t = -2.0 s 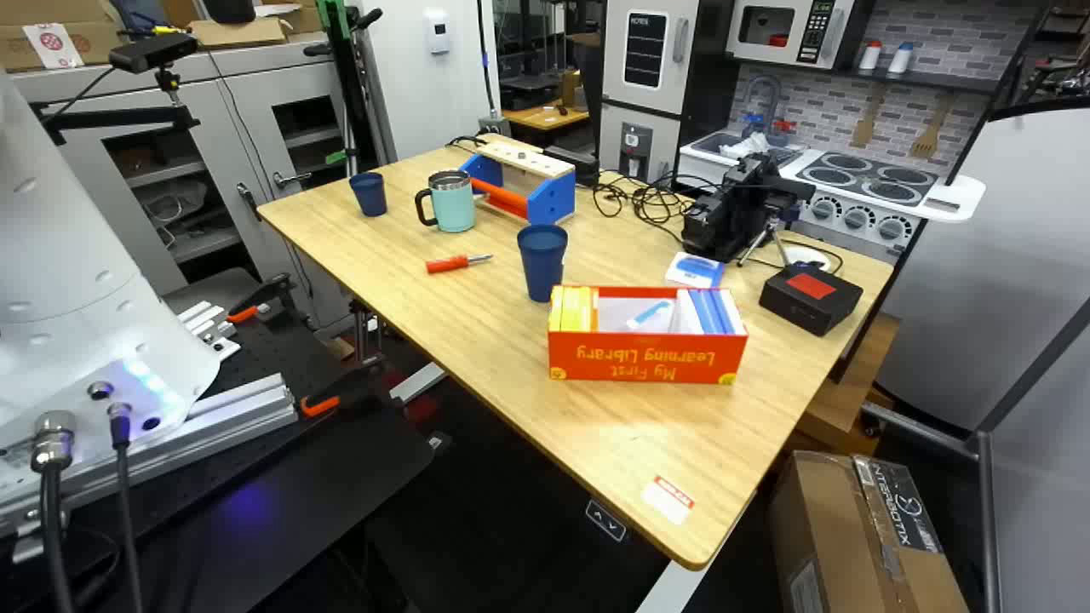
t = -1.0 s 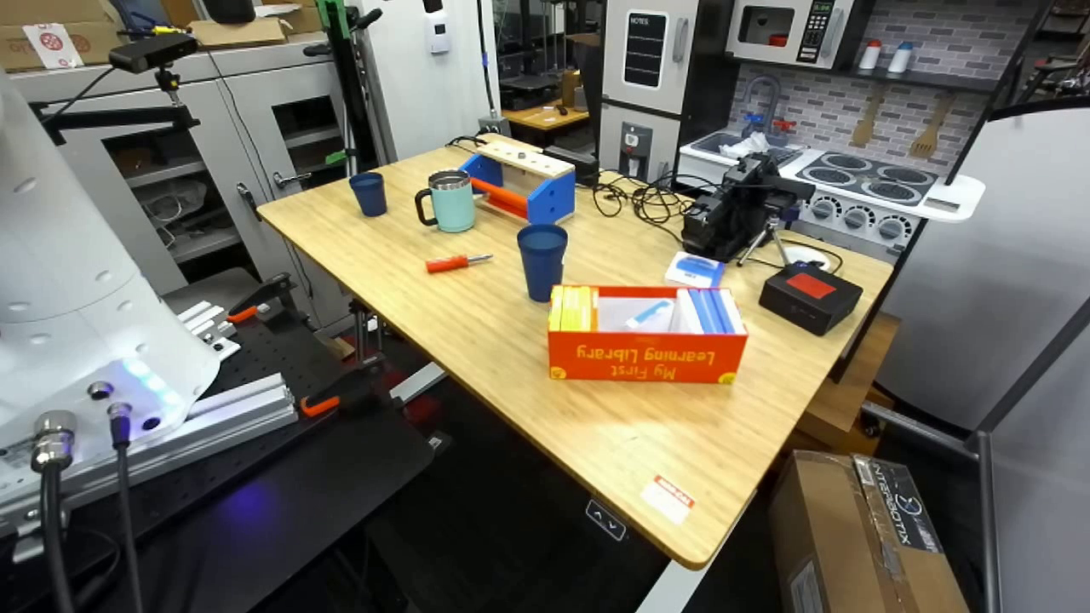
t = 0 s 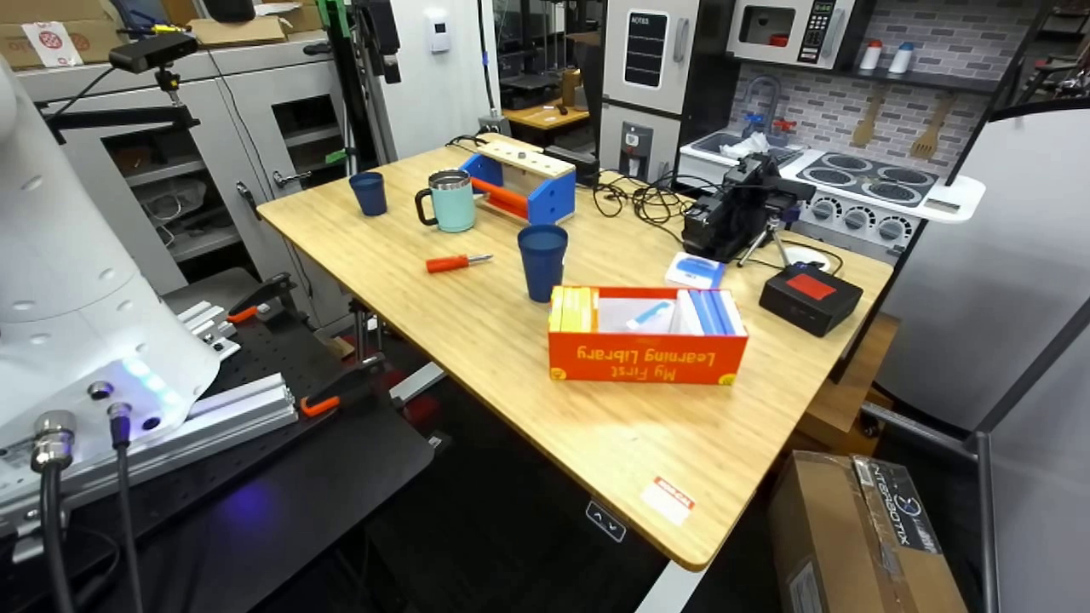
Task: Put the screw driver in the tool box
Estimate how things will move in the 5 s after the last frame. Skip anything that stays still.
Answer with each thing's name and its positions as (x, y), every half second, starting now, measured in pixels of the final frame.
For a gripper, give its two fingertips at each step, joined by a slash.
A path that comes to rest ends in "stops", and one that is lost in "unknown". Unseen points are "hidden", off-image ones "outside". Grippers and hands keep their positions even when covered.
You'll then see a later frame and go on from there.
gripper: (397, 82)/(382, 75) (400, 88)/(386, 81) (408, 145)/(409, 131) (402, 197)/(407, 179) (399, 253)/(397, 234) (430, 257)/(423, 231) (413, 262)/(408, 238) (413, 262)/(408, 238) (421, 259)/(418, 234) (425, 271)/(425, 249) (438, 277)/(431, 263)

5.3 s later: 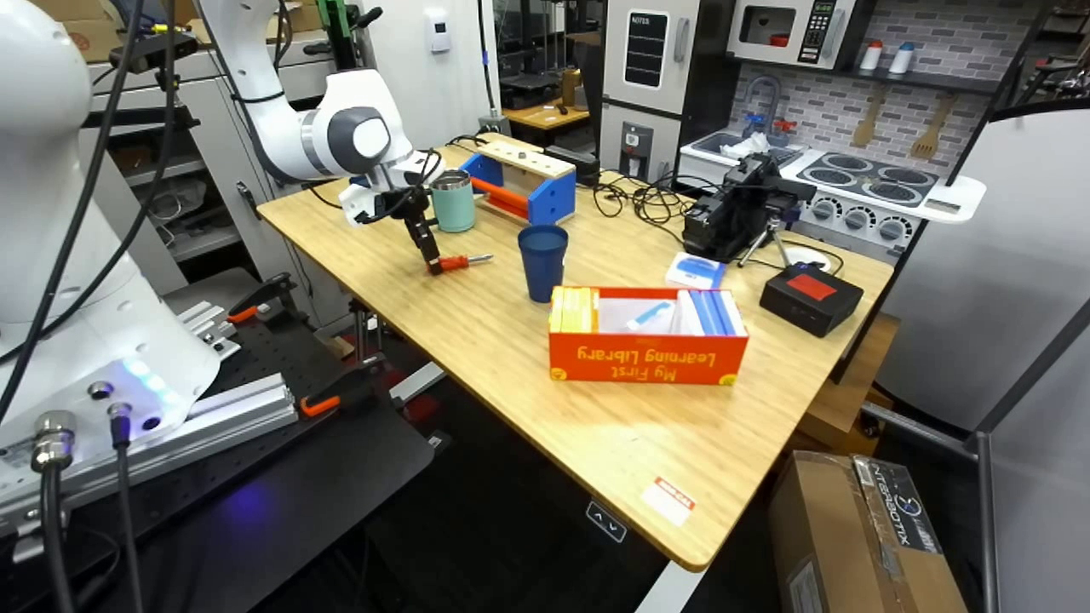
orange-handled screwdriver: (455, 262) (451, 255) (435, 245) (449, 228) (453, 194) (461, 181) (457, 183) (453, 186) (453, 187) hidden hidden
gripper: (438, 272)/(431, 263) (434, 267)/(429, 261) (410, 257)/(406, 249) (420, 234)/(418, 225) (424, 198)/(423, 188) (430, 186)/(430, 173) (424, 190)/(425, 175) (420, 190)/(421, 176) (421, 178)/(423, 163) (425, 124)/(429, 108) (449, 97)/(457, 84)

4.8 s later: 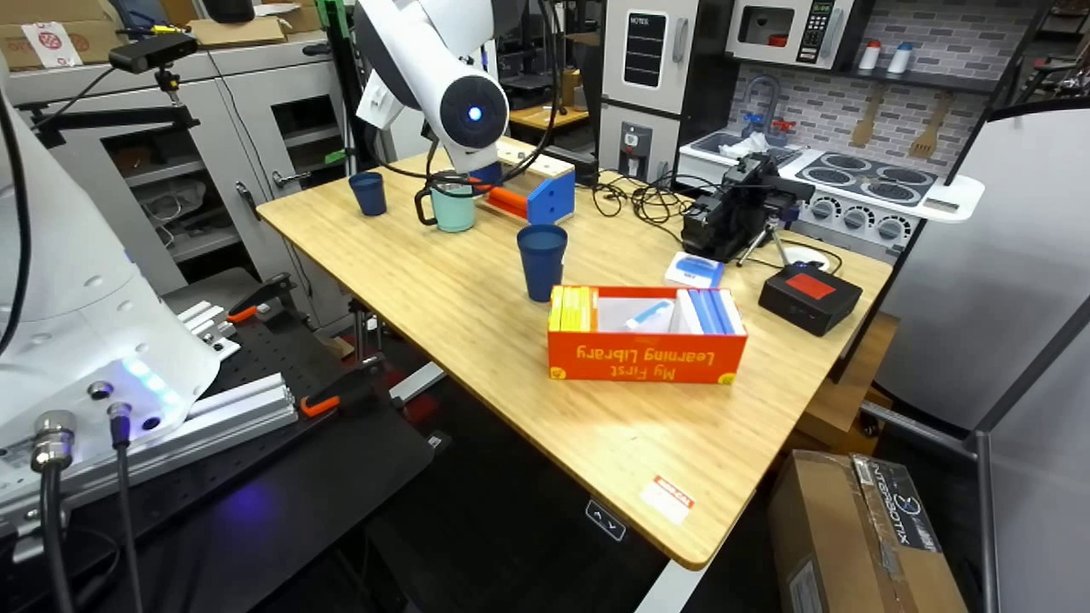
gripper: (437, 107)/(443, 92) (474, 77)/(484, 65) (489, 67)/(501, 58) (487, 73)/(499, 65) (488, 74)/(499, 65) (505, 94)/(518, 90) (533, 109)/(548, 109) (543, 136)/(556, 137) (546, 133)/(560, 134) (546, 134)/(559, 135) (546, 121)/(560, 121)

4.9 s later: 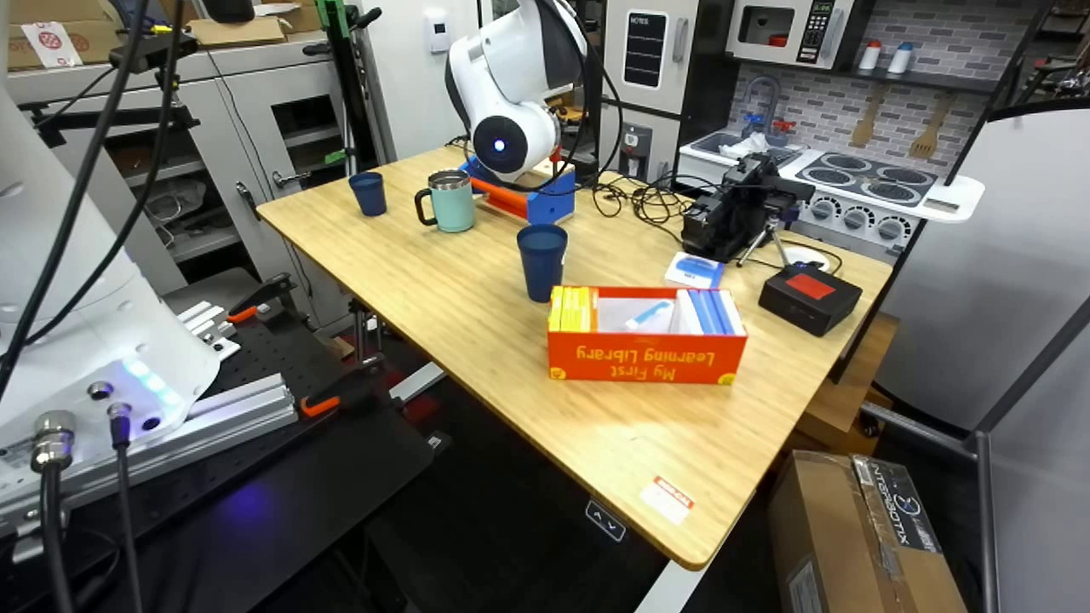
orange-handled screwdriver: (554, 158) (550, 120) (543, 109) hidden (542, 138) hidden hidden hidden hidden hidden (547, 152)
gripper: (546, 128)/(560, 129) (538, 87)/(552, 86) (528, 78)/(541, 75) (533, 93)/(546, 92) (530, 104)/(543, 103) (529, 111)/(542, 111) (540, 115)/(553, 115) (541, 118)/(554, 118) (539, 123)/(552, 123) (526, 124)/(557, 125) (522, 118)/(563, 118)

